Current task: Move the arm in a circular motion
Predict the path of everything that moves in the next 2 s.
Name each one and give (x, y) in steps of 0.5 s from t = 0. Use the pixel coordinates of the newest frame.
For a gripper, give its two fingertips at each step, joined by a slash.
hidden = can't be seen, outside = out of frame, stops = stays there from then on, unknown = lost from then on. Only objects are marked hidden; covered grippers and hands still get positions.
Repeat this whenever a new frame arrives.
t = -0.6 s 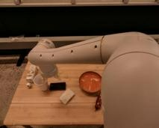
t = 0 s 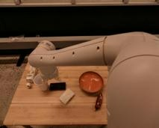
robot gripper: (45, 82)/(59, 81) (46, 83)/(60, 82) (47, 84)/(61, 83) (48, 85)/(62, 84) (49, 85)/(63, 84)

